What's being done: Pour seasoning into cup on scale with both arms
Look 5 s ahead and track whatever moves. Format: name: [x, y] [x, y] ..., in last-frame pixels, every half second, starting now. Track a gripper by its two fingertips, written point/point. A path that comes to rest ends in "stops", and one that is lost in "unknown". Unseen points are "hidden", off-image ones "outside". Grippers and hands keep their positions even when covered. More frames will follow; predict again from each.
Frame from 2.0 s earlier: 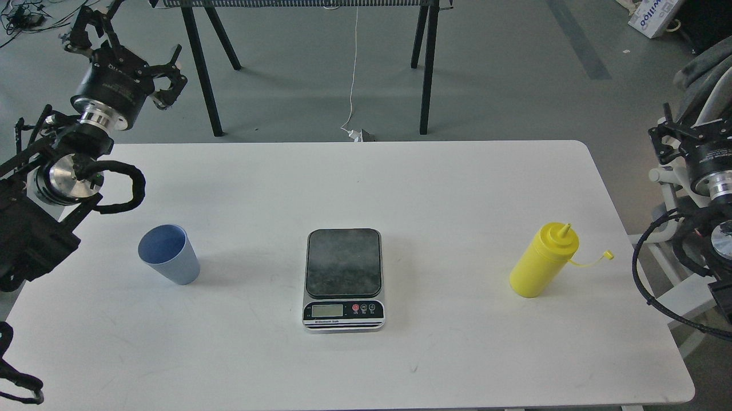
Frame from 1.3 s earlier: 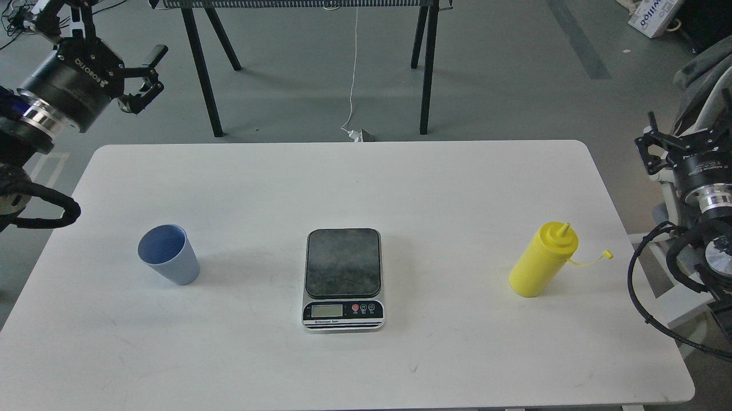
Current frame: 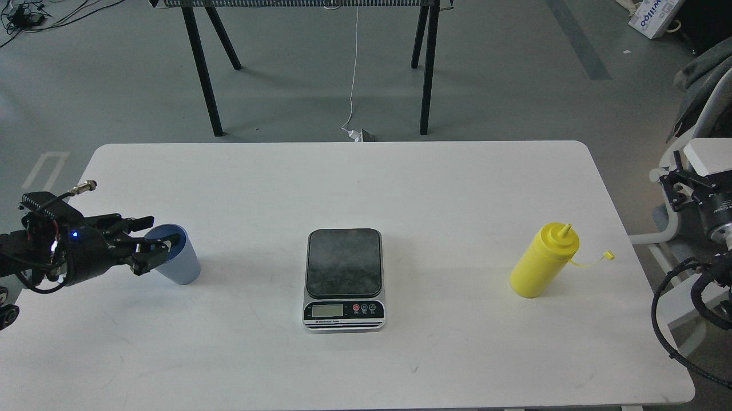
blue cup: [169, 255] [172, 255] [202, 222] [305, 217] [338, 243] stops
robot's left gripper: [180, 244]/[158, 228] [164, 238]/[162, 236] [183, 212]/[181, 211] [313, 207]/[312, 206] [337, 228]/[335, 225] [342, 237]/[322, 210] [336, 51]/[315, 68] outside/[259, 13] outside/[234, 5] outside outside
robot's right gripper: outside/[684, 151] outside/[684, 152] outside/[687, 158] outside/[722, 166] outside/[731, 170] outside outside [673, 250]/[617, 270] [580, 294]/[530, 306] [568, 268]/[519, 279] [562, 254]/[511, 263]

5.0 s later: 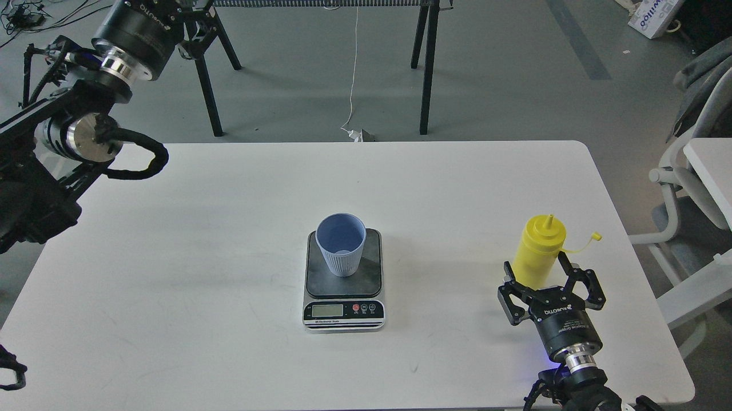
yellow squeeze bottle: [538, 253] [542, 255] [548, 251] [546, 242] [549, 202] [487, 95] [404, 97] [372, 106] [358, 128] [345, 151] [385, 128]
robot's right gripper: [562, 255]/[512, 264] [578, 259]/[527, 266] [583, 236]/[532, 243] [563, 219]/[534, 223] [558, 173]/[537, 178] [448, 54]/[432, 77] [362, 98]/[367, 112] [333, 141]/[345, 140] [318, 171]/[331, 166] [327, 179]/[340, 173] [321, 172]/[334, 167]

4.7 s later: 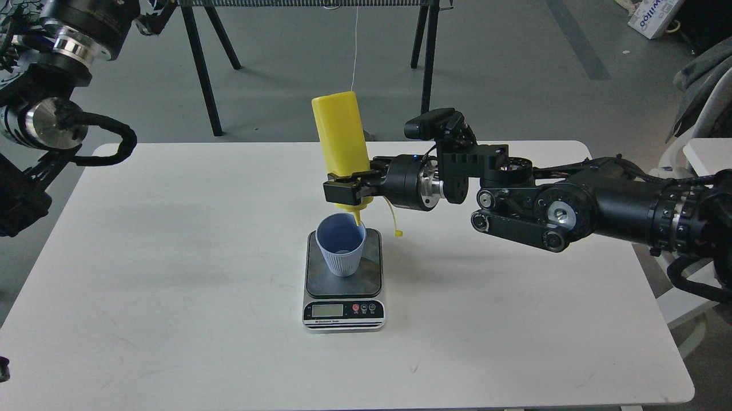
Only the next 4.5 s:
yellow squeeze bottle: [343, 153] [416, 110] [488, 67] [556, 99] [562, 194] [538, 263] [547, 269] stops
robot's left gripper: outside outside outside outside outside outside outside outside outside outside/[169, 30]
robot's right gripper: [325, 175]/[338, 170] [322, 170]/[334, 165] [426, 74]/[432, 85] [565, 70]/[549, 88] [564, 181]/[545, 188] [551, 238]/[515, 248] [574, 249]/[523, 260] [619, 313]/[566, 326] outside outside/[676, 72]

